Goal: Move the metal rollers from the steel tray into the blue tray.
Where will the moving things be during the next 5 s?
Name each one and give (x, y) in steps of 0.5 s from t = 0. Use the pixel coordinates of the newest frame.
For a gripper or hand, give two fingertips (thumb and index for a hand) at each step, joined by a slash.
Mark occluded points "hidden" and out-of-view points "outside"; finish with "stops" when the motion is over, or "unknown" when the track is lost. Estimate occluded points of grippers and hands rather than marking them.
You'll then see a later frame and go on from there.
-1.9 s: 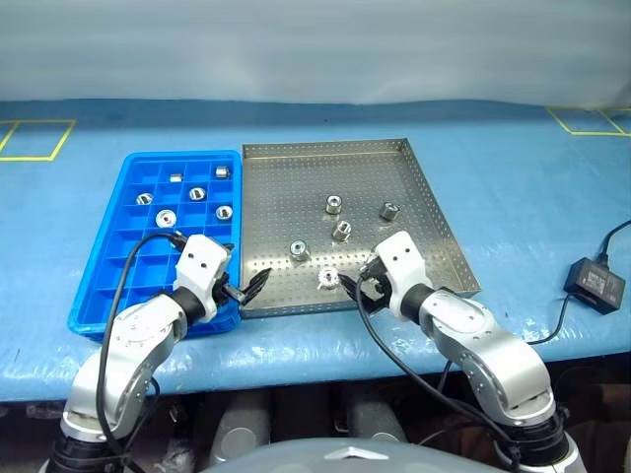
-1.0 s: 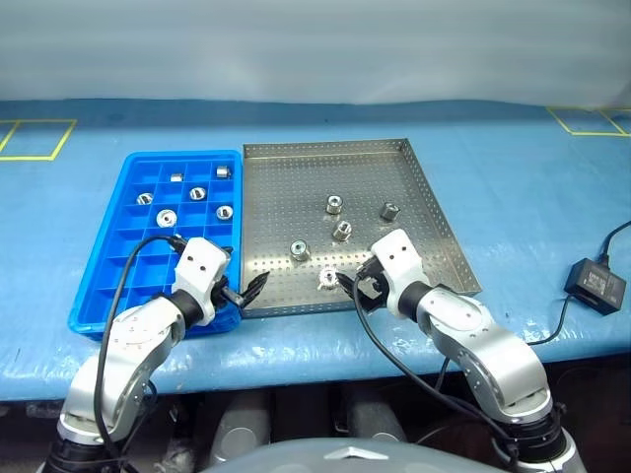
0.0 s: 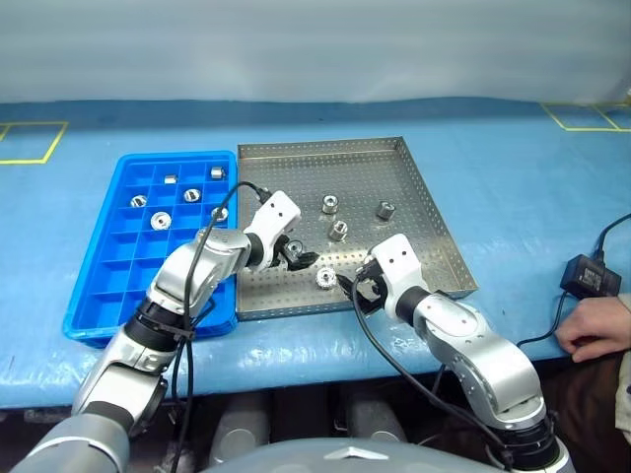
metal roller: (295, 248) (292, 248) (217, 197) (139, 230) hidden (123, 246) (123, 248) (122, 249) (129, 245) hidden (144, 236)
metal roller: (338, 231) (335, 230) (335, 230) (350, 233) (348, 232) (336, 230) (334, 229) (333, 226) (247, 195) (177, 234) (162, 259)
metal roller: (330, 204) (326, 203) (326, 203) (342, 205) (340, 205) (328, 203) (324, 203) hidden (332, 204) (347, 206) (345, 206)
metal roller: (385, 210) (383, 210) (382, 210) (398, 214) (395, 213) (383, 210) (379, 209) (379, 208) (386, 210) (403, 216) (401, 215)
metal roller: (371, 264) (369, 263) hidden (383, 267) (381, 266) (370, 263) (367, 262) (366, 262) (372, 263) (388, 269) hidden
left gripper: (292, 235)/(319, 255) (290, 243)/(303, 256) (210, 192)/(227, 196) (132, 226)/(150, 226) (119, 216)/(175, 215) (255, 210)/(291, 224) (321, 211)/(343, 228) (327, 219)/(342, 232) (240, 192)/(258, 199) (169, 231)/(189, 234) (202, 215)/(241, 226)
right gripper: (336, 274)/(370, 249) (334, 273)/(370, 249) (309, 266)/(345, 242) (257, 284)/(285, 246) (266, 287)/(296, 250) (318, 268)/(357, 246) (331, 265)/(371, 246) (327, 265)/(366, 247) (286, 266)/(320, 236) (259, 278)/(287, 240) (297, 272)/(330, 241)
human hand: (574, 358)/(566, 347) (560, 358)/(552, 344) (561, 356)/(550, 342) (579, 379)/(573, 365) (573, 374)/(567, 361) (560, 361)/(554, 347) (558, 357)/(552, 343) (556, 355)/(550, 341) (561, 362)/(555, 348) (576, 383)/(572, 368) (569, 363)/(565, 346)

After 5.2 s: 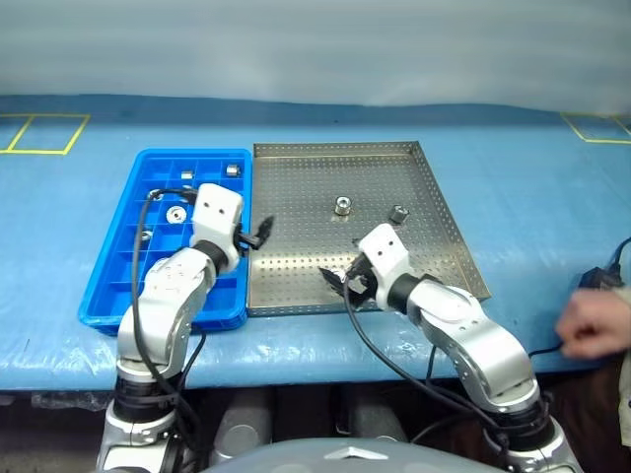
metal roller: (144, 236) (119, 250) (118, 251) (119, 250) (124, 247) (121, 249) stops
metal roller: (161, 266) (137, 282) stops
metal roller: (337, 278) (320, 275) (319, 226) (293, 225) (293, 226) (295, 221) (300, 214) (302, 210) (304, 208) (304, 208) (294, 209)
metal roller: (342, 205) (321, 203) (320, 202) (321, 203) (325, 204) (323, 204) (324, 204) (323, 205) (321, 205) (319, 205) (311, 208)
metal roller: (398, 214) hidden hidden (377, 209) stops
left gripper: (225, 202)/(273, 217) (307, 262)/(332, 286) (309, 264)/(332, 288) (306, 263)/(330, 287) (264, 193)/(301, 201) (285, 208)/(308, 212) (276, 219)/(301, 230) (283, 199)/(315, 209) (295, 194)/(321, 202) (295, 206)/(313, 213) (286, 206)/(301, 214)
right gripper: (318, 267)/(354, 240) (348, 274)/(387, 255) (346, 272)/(386, 254) (339, 272)/(380, 252) (332, 270)/(369, 248) (327, 268)/(365, 246) (322, 270)/(359, 248) (319, 268)/(356, 247) (319, 267)/(356, 245) (320, 266)/(357, 245) (321, 260)/(360, 241)
human hand: (564, 351)/(559, 333) (345, 250)/(323, 251) (322, 240)/(311, 223) (376, 216)/(372, 209) (555, 357)/(548, 338) (552, 357)/(545, 339) (549, 354)/(544, 337) (549, 354)/(544, 338) (549, 353)/(543, 337) stops

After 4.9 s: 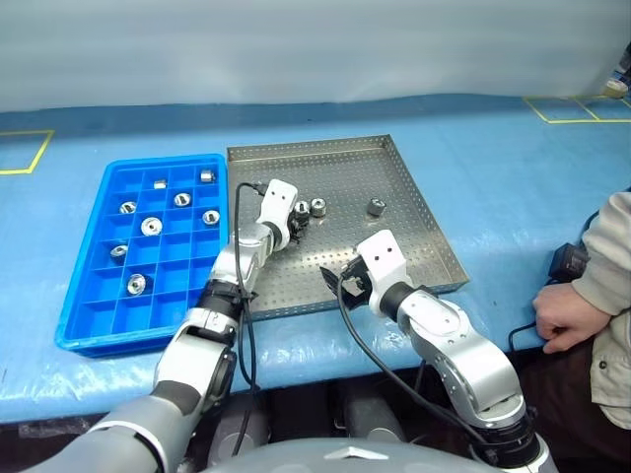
metal roller: (118, 251) (125, 247) stops
metal roller: (136, 284) (142, 280) stops
metal roller: (302, 209) (261, 209) (257, 224) (281, 214) (299, 228) (305, 239) (305, 242) (304, 241) (304, 232) (301, 230) (297, 228)
metal roller: (318, 207) (279, 212) (275, 230) (300, 223) (314, 239) (317, 251) (317, 254) (317, 253) (318, 244) stops
left gripper: (295, 206)/(310, 214) (250, 208)/(269, 215) (247, 227)/(265, 230) (271, 216)/(289, 221) (289, 227)/(304, 236) (294, 236)/(309, 247) (294, 239)/(309, 251) (294, 232)/(312, 260) (294, 228)/(318, 239) (293, 224)/(316, 231) (293, 221)/(314, 223)
right gripper: (319, 266)/(357, 245) (327, 236)/(371, 223) (332, 209)/(377, 200) (299, 267)/(327, 243) (300, 266)/(324, 240) (305, 260)/(320, 244) (307, 261)/(320, 248) (307, 261)/(320, 248) (309, 253)/(323, 238) (304, 249)/(321, 237) (299, 246)/(319, 236)

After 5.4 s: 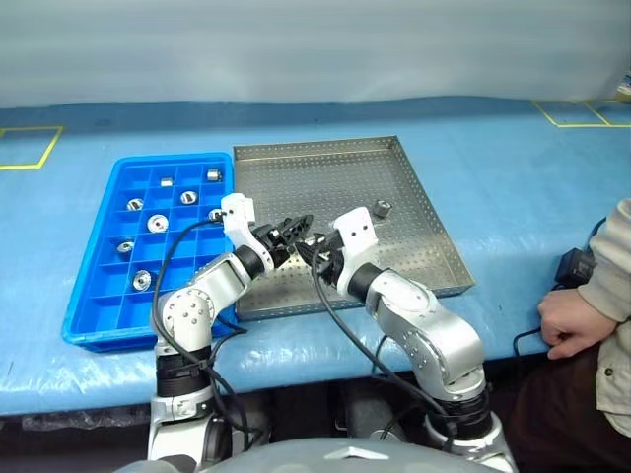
metal roller: (126, 246) (126, 246) (136, 241) (155, 231) (162, 227) (189, 216) (232, 203) (241, 200) (238, 200) (154, 231) (133, 242)
metal roller: (143, 280) (143, 280) hidden (173, 261) (174, 260) (198, 248) (236, 235) (244, 232) (241, 233) (167, 263) (148, 275)
metal roller: (295, 227) (239, 209) (158, 238) (124, 275) hidden (166, 273) (200, 257) (210, 251) (207, 252) (132, 295) (114, 310)
metal roller: (317, 241) (335, 237) (308, 228) (282, 228) (251, 214) (239, 211) (253, 206) (278, 209) (285, 217) (212, 236) (192, 243)
metal roller: (382, 209) hidden (394, 212) (411, 217) (417, 219) (444, 230) (488, 253) (499, 259) (495, 257) hidden (391, 209)
metal roller: hidden hidden hidden (397, 270) (399, 272) (420, 284) (455, 306) (463, 311) (460, 308) (392, 271) (376, 265)
left gripper: (293, 219)/(313, 216) (238, 204)/(256, 196) (151, 233)/(172, 230) (116, 267)/(136, 262) (118, 257)/(164, 246) (111, 269)/(166, 257) (113, 267)/(168, 254) (124, 258)/(177, 248) (146, 240)/(196, 237) (246, 227)/(286, 241) (276, 239)/(315, 259)
right gripper: (296, 242)/(317, 235) (321, 232)/(340, 227) (296, 227)/(313, 219) (269, 230)/(287, 219) (241, 218)/(258, 206) (230, 216)/(246, 204) (244, 210)/(260, 199) (270, 211)/(285, 200) (279, 204)/(304, 189) (378, 195)/(416, 192) (374, 198)/(406, 196)
human hand: (549, 356)/(544, 340) (551, 357)/(546, 341) (558, 368)/(555, 351) (573, 389)/(571, 371) (579, 397)/(577, 379) (599, 430)/(599, 413) outside outside outside (574, 392)/(572, 374) (557, 368)/(553, 351)

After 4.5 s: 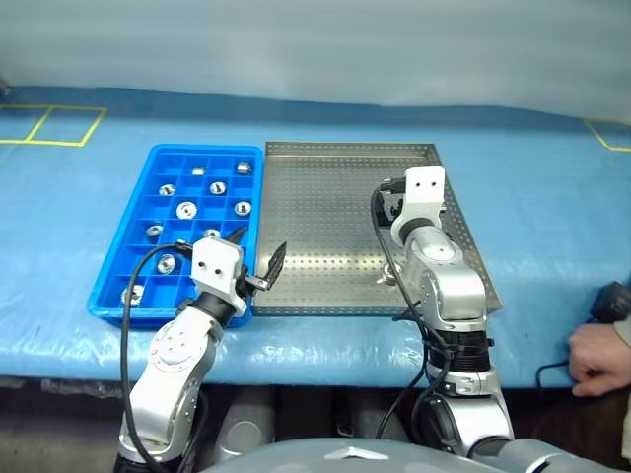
metal roller: (154, 231) (133, 242) (134, 242) (147, 236) (173, 223) (176, 221) (150, 233) (136, 240) stops
metal roller: (167, 263) (148, 275) (149, 275) (160, 268) (182, 256) (186, 255) (163, 267) (152, 274) stops
metal roller: (132, 295) (114, 310) (115, 310) (126, 302) (148, 285) (151, 283) (127, 300) (115, 309) stops
metal roller: (212, 236) (192, 243) (193, 243) (204, 239) (227, 231) (229, 230) (207, 237) (196, 242) stops
metal roller: hidden (391, 209) (371, 196) (289, 196) (237, 224) (259, 257) hidden hidden hidden hidden hidden
metal roller: (392, 271) (376, 265) (376, 265) hidden (406, 278) (409, 279) (389, 269) (378, 265) (346, 226) (337, 217) (335, 217)
left gripper: (246, 227)/(286, 241) (276, 239)/(315, 259) (260, 242)/(301, 256) (207, 242)/(253, 249) (167, 265)/(216, 266) (185, 259)/(232, 265) (226, 245)/(268, 258) (244, 244)/(285, 260) (245, 247)/(285, 263) (246, 248)/(286, 264) (251, 244)/(290, 262)
right gripper: (378, 195)/(416, 192) (374, 198)/(406, 196) (358, 190)/(382, 186) (279, 197)/(297, 187) (225, 230)/(245, 215) (254, 251)/(283, 234) (328, 222)/(367, 209) (351, 250)/(391, 239) (351, 264)/(389, 252) (347, 265)/(386, 253) (344, 228)/(382, 218)
human hand: (574, 392)/(572, 374) (557, 368)/(553, 351) (558, 368)/(555, 352) (568, 383)/(566, 365) (587, 411)/(587, 393) (566, 384)/(565, 369) (430, 203)/(424, 198) (384, 245)/(365, 236) (349, 236)/(332, 216) (544, 368)/(527, 358) (572, 397)/(557, 391)

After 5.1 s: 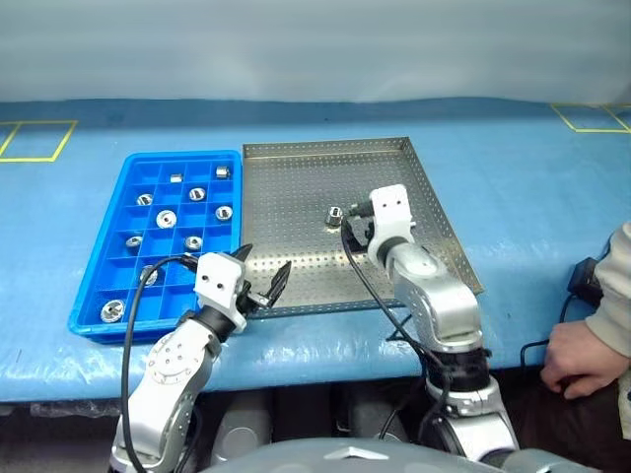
metal roller: (134, 241) (137, 240) (138, 239) (170, 225) (219, 205) (223, 204) (173, 222) (152, 232) stops
metal roller: (149, 275) (152, 274) (153, 273) (180, 257) (224, 238) (227, 236) (182, 254) (165, 263) (165, 263) (165, 263) hidden
metal roller: (112, 310) (115, 309) (116, 308) (144, 288) (187, 260) (190, 258) (144, 286) (128, 297) stops
metal roller: (193, 242) (196, 241) (197, 241) (225, 232) (269, 221) (271, 220) (227, 230) (209, 236) (209, 236) (208, 237) (204, 239)
metal roller: hidden hidden hidden (240, 261) hidden (282, 258) (243, 260) (228, 265) (221, 257) (205, 226) (193, 220)
metal roller: (334, 217) (336, 215) (332, 209) (235, 208) (235, 257) (248, 275) (211, 291) hidden hidden hidden hidden
left gripper: (252, 243)/(291, 261) (247, 246)/(288, 262) (231, 245)/(273, 255) (156, 270)/(204, 269) (153, 284)/(204, 281) (176, 261)/(224, 267) (199, 242)/(243, 254) (203, 244)/(247, 256) (205, 243)/(248, 256) stops
right gripper: (343, 219)/(381, 209) (323, 210)/(352, 202) (323, 208)/(341, 201) (226, 217)/(243, 202) (226, 266)/(243, 249) (242, 267)/(272, 238) (282, 250)/(317, 226) (284, 254)/(318, 231) stops
human hand: (567, 396)/(552, 389) (568, 401)/(553, 392) (568, 403)/(553, 394) (585, 439)/(571, 427) (613, 471)/(606, 458) (606, 471)/(593, 457) (247, 152)/(243, 144) (228, 269)/(216, 262) (227, 260)/(216, 251) (209, 229)/(202, 218) (196, 227)/(190, 212)

